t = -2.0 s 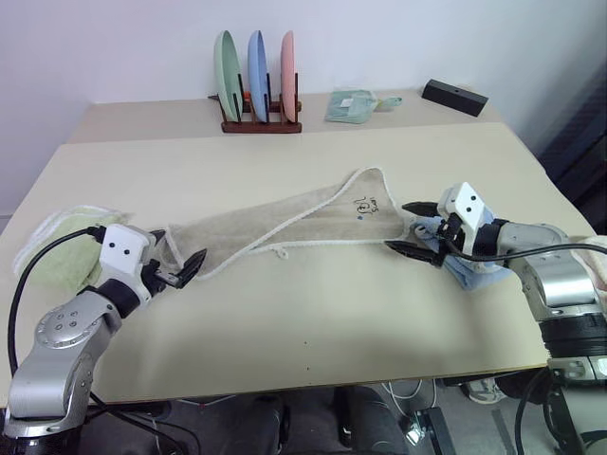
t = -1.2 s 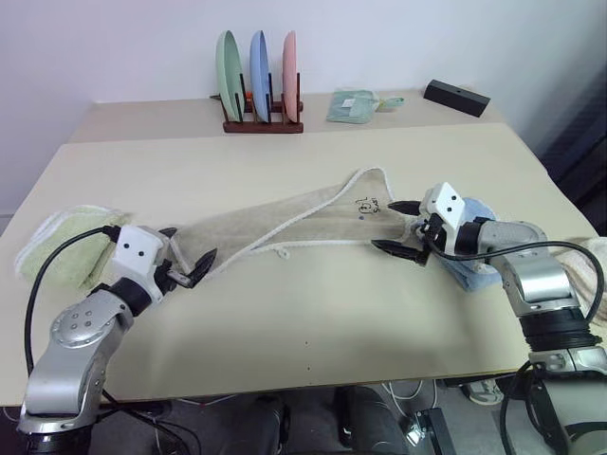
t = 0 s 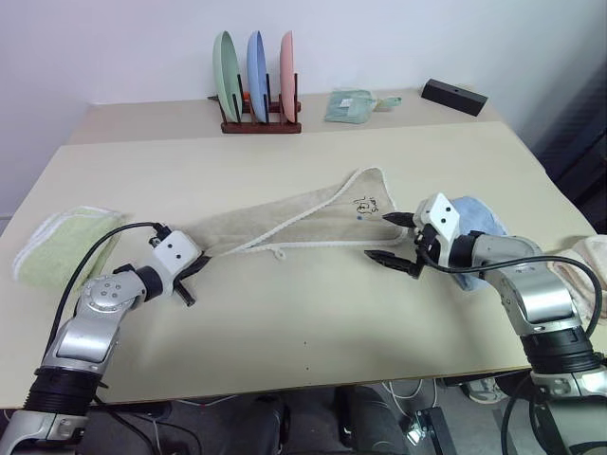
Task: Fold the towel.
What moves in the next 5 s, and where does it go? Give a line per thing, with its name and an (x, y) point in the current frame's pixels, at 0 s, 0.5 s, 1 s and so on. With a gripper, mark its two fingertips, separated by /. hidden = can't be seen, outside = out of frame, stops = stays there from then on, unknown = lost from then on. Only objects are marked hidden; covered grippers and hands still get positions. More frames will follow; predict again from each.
beige towel with white trim: (294, 223) (273, 244) (256, 269) (274, 274) (291, 279) (295, 279) (295, 279) (295, 279) (292, 279) stops
left gripper: (206, 253)/(211, 256) (169, 294)/(174, 298) (145, 322)/(152, 326) (161, 296)/(167, 300) (179, 276)/(184, 280) (185, 283)/(190, 287) (187, 286)/(191, 290) (186, 288)/(191, 291) (138, 266)/(162, 279) (142, 283)/(170, 305) (143, 284)/(175, 310)
right gripper: (381, 216)/(363, 251) (365, 196)/(348, 234) (349, 198)/(336, 232) (365, 236)/(354, 259) (380, 260)/(370, 283) (399, 212)/(384, 241) (379, 212)/(364, 235) (376, 226)/(370, 231) (375, 225)/(369, 230) (370, 228)/(365, 233) (364, 229)/(359, 234)

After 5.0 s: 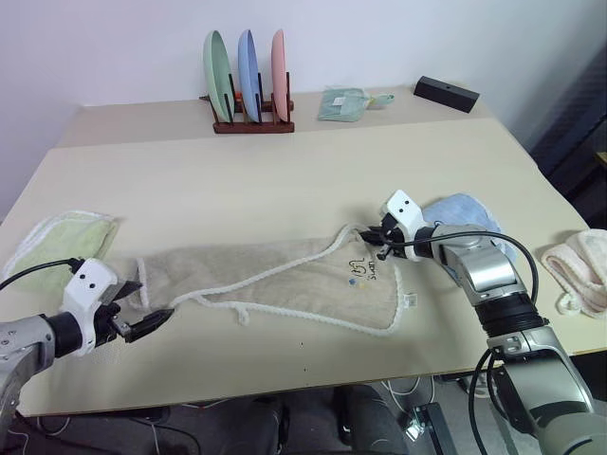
beige towel with white trim: (289, 280) (287, 278) (277, 255) (258, 167) (299, 184) (319, 262) stops
left gripper: (143, 284)/(175, 310) (155, 287)/(160, 290) (131, 223)/(135, 225) (105, 124)/(109, 129) (130, 224)/(134, 227) (162, 243)/(189, 257) (240, 226)/(258, 260) (275, 201)/(273, 231) (263, 214)/(263, 219) (238, 224)/(247, 247) (278, 207)/(279, 231)
right gripper: (364, 229)/(359, 234) (362, 229)/(358, 234) (366, 199)/(362, 204) (379, 118)/(375, 124) (366, 193)/(362, 202) (370, 325)/(365, 339) (365, 312)/(360, 325) (360, 307)/(357, 318) (355, 301)/(351, 311) (349, 300)/(345, 310) (347, 296)/(343, 305)

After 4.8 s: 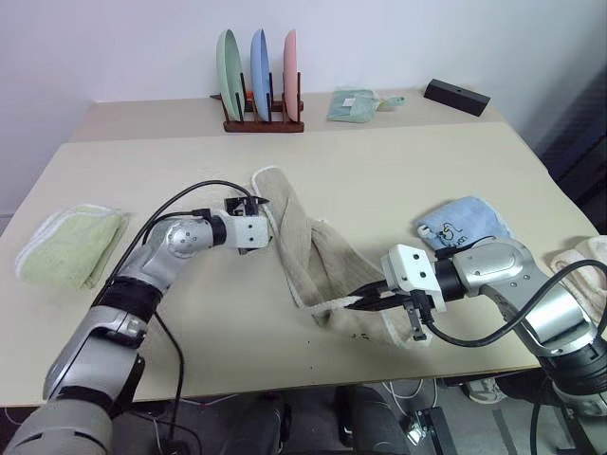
beige towel with white trim: (321, 263) (326, 263) (308, 280) (300, 289) stops
left gripper: (270, 200)/(272, 237) (288, 218)/(289, 223) (256, 256)/(259, 263) (226, 259)/(235, 276) (201, 235)/(212, 259) (202, 233)/(210, 262) (206, 238)/(211, 260) (203, 239)/(205, 245) (206, 229)/(208, 257) (217, 228)/(216, 271) (227, 239)/(221, 282)
right gripper: (347, 297)/(343, 306) (346, 295)/(342, 304) (345, 287)/(342, 297) (344, 280)/(340, 290) (339, 277)/(336, 288) (336, 276)/(334, 288) (337, 280)/(334, 291) (337, 284)/(334, 295) (333, 285)/(330, 295) stops

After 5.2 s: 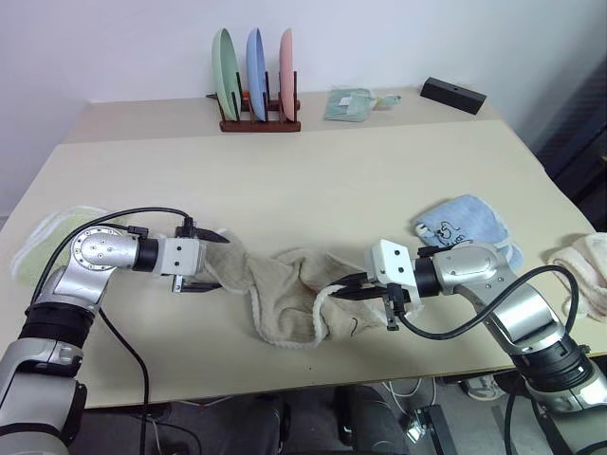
beige towel with white trim: (300, 293) (300, 290) (300, 286) (289, 257) (280, 191) (275, 238) (279, 270) (288, 261) (290, 254) stops
left gripper: (230, 242)/(223, 285) (225, 232)/(220, 262) (220, 223)/(217, 239) (186, 193)/(186, 199) (149, 144)/(152, 150) (150, 268)/(152, 275) (141, 321)/(144, 328) (171, 243)/(175, 248) (184, 227)/(188, 233) (165, 206)/(188, 235) (155, 191)/(181, 218)
right gripper: (331, 284)/(328, 294) (331, 284)/(329, 293) (332, 284)/(329, 293) (352, 230)/(349, 239) (396, 148)/(391, 155) (396, 242)/(390, 250) (413, 265)/(406, 276) (404, 235)/(398, 244) (400, 226)/(394, 232) (406, 208)/(394, 239) (414, 214)/(401, 246)

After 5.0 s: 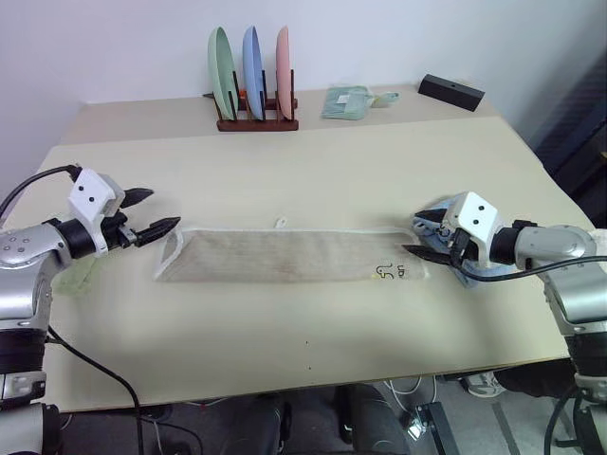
beige towel with white trim: (290, 255) (290, 255) (290, 255) (290, 255) (293, 253) (293, 251) (280, 253) (272, 254) (265, 255) stops
left gripper: (155, 191)/(181, 218) (125, 195)/(156, 220) (165, 191)/(197, 217) (254, 242)/(275, 273) (256, 253)/(278, 283) (247, 253)/(268, 282) (238, 245)/(262, 272) (232, 242)/(257, 268) (227, 238)/(252, 264) (203, 251)/(233, 270) (156, 280)/(193, 273)
right gripper: (414, 214)/(401, 246) (407, 225)/(393, 256) (413, 267)/(390, 286) (388, 285)/(381, 286) (401, 251)/(396, 255) (405, 234)/(403, 244) (370, 230)/(368, 239) (342, 227)/(339, 238) (314, 224)/(309, 237) (304, 228)/(300, 239) (304, 196)/(290, 242)

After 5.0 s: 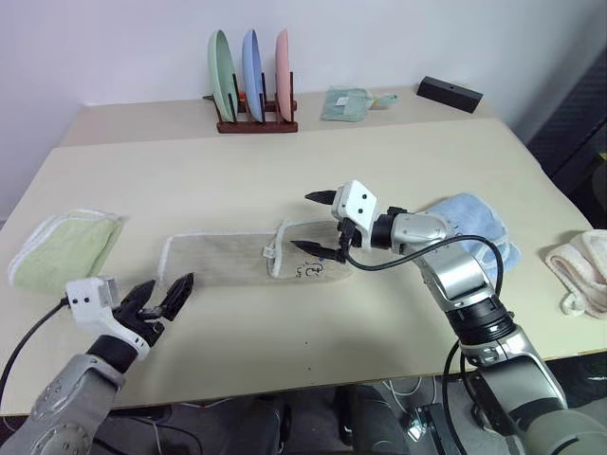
beige towel with white trim: (265, 255) (265, 255) (251, 250) (216, 237) (232, 242) (236, 248) (236, 249) (233, 252) stops
left gripper: (156, 280)/(193, 273) (181, 266)/(186, 268) (179, 236)/(185, 239) (182, 186)/(187, 191) (217, 217)/(232, 225) (200, 230)/(227, 244) (198, 223)/(206, 226) (210, 249)/(217, 252) (191, 251)/(198, 254) (188, 255)/(195, 258) (194, 261)/(202, 264)
right gripper: (304, 196)/(290, 242) (299, 197)/(289, 245) (304, 212)/(295, 260) (320, 229)/(311, 276) (320, 229)/(312, 270) (321, 228)/(314, 263) (265, 219)/(264, 224) (263, 243)/(260, 247) (284, 246)/(266, 258) (278, 247)/(260, 256) (256, 246)/(251, 249)

